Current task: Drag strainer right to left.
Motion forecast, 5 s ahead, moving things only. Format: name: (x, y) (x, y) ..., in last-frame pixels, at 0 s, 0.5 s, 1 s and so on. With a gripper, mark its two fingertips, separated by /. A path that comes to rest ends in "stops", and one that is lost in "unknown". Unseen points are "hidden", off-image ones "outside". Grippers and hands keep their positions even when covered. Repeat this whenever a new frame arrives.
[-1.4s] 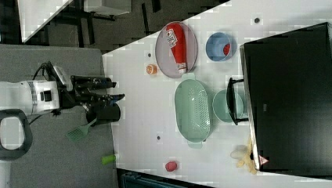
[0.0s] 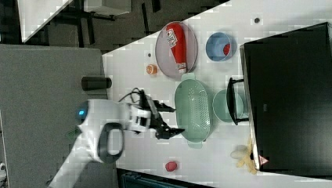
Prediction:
green oval strainer: (192, 111) (192, 111) (192, 111) (188, 111) (180, 112) (171, 112) (162, 111) (153, 109) (144, 108) (140, 111) (137, 114)
robot gripper: (175, 110)/(185, 130) (182, 107)/(189, 128) (189, 104)/(193, 125) (188, 103)/(190, 124) (176, 104)/(178, 124) (165, 105)/(167, 125) (156, 104)/(158, 122) (147, 102)/(149, 119) (140, 101)/(141, 117) (140, 104)/(141, 120) (137, 107)/(138, 123)

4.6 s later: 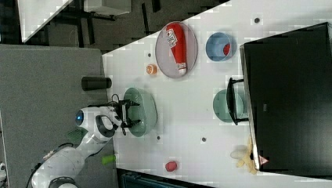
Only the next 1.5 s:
robot gripper: (140, 104)/(141, 120) (135, 107)/(137, 124) (110, 112)/(116, 129) (96, 114)/(105, 132)

